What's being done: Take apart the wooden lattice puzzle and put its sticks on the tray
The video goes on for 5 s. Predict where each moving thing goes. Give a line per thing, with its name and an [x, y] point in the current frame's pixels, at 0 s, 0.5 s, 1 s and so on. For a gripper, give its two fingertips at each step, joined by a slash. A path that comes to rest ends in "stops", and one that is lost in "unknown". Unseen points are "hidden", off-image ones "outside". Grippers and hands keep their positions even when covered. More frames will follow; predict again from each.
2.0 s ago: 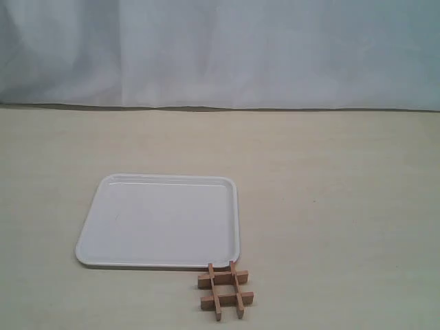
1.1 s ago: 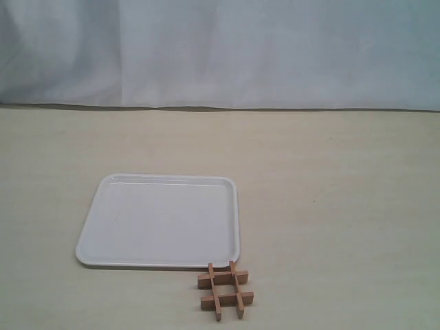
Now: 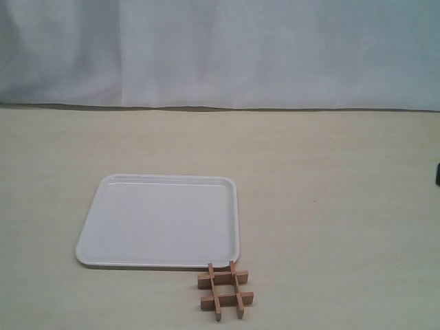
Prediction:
notched wooden stick: [236, 289] [236, 289] [236, 289] hidden hidden hidden hidden hidden hidden hidden [169, 190]
notched wooden stick: [214, 291] [214, 291] [214, 291] [214, 291] [214, 291] [214, 291] [214, 291] [212, 293] [206, 296] stops
notched wooden stick: [223, 279] [223, 279] [223, 279] [223, 279] [223, 279] [223, 279] [223, 279] [219, 280] [212, 282] stops
robot's right gripper: outside [353, 257]/[357, 256] [281, 318]/[284, 316] [223, 322]/[248, 307] [224, 325]/[251, 311] [235, 327]/[261, 314] [225, 323]/[252, 311] [233, 319]/[238, 316] [232, 311]/[237, 309] [216, 268]/[221, 266] [190, 216]/[194, 213]

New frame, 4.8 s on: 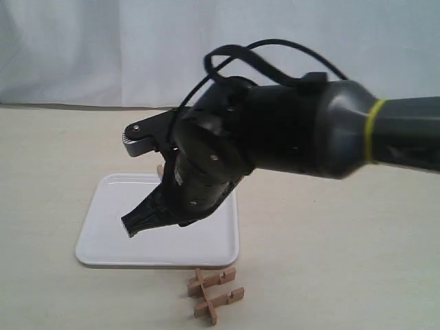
notched wooden stick: [169, 190] hidden hidden hidden [195, 218] stops
notched wooden stick: [206, 296] [206, 296] [206, 296] [206, 296] [206, 296] hidden hidden hidden [199, 291] [196, 263] [167, 228]
robot's right gripper: [180, 216]/[185, 213] [196, 225]/[203, 222] [178, 218]/[199, 210] [217, 284]/[233, 271] [242, 313]/[259, 301] outside/[219, 321] [206, 329]/[223, 319] [198, 325]/[209, 319] [210, 321]/[215, 319] [204, 287]/[209, 284] [151, 249]/[156, 247]

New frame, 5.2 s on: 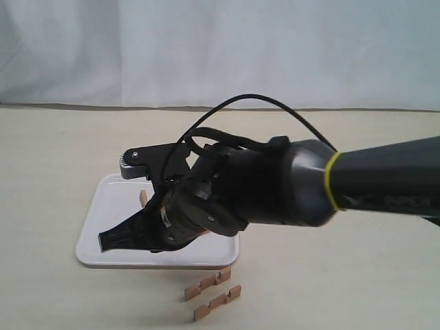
notched wooden stick: [149, 213] [141, 222] [133, 231] [129, 235] stops
robot's right gripper: [151, 237]/[156, 236] [135, 241]/[144, 239] [136, 217]/[168, 209] [215, 263]/[242, 239] [205, 309]/[215, 272] [212, 328]/[209, 290] [223, 325]/[216, 288] [218, 321]/[212, 292] [197, 297]/[196, 292] [157, 210]/[158, 207] [155, 217]/[158, 213]

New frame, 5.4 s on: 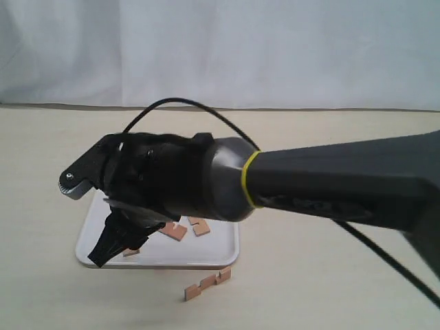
notched wooden stick: [208, 284] hidden hidden hidden [208, 284] [208, 284] [208, 284] hidden hidden [213, 205] [213, 205]
robot's right gripper: [131, 231]/[155, 205] [165, 292]/[180, 254] [209, 296]/[209, 258] [199, 295]/[201, 257] [198, 290]/[197, 253] [205, 301]/[201, 272] [190, 274]/[190, 270] [193, 199]/[195, 196] [199, 202]/[209, 192] [173, 194]/[184, 183] [235, 259]/[238, 257]

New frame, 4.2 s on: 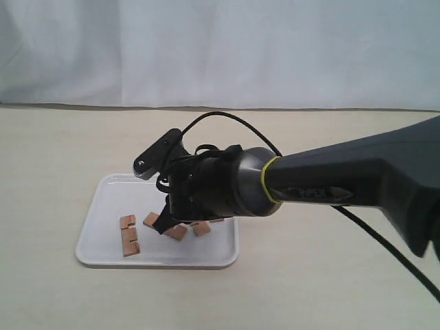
robot's right gripper: [187, 202]/[211, 180] [190, 209]/[192, 206] [292, 243]/[294, 242] outside outside outside outside outside outside outside outside

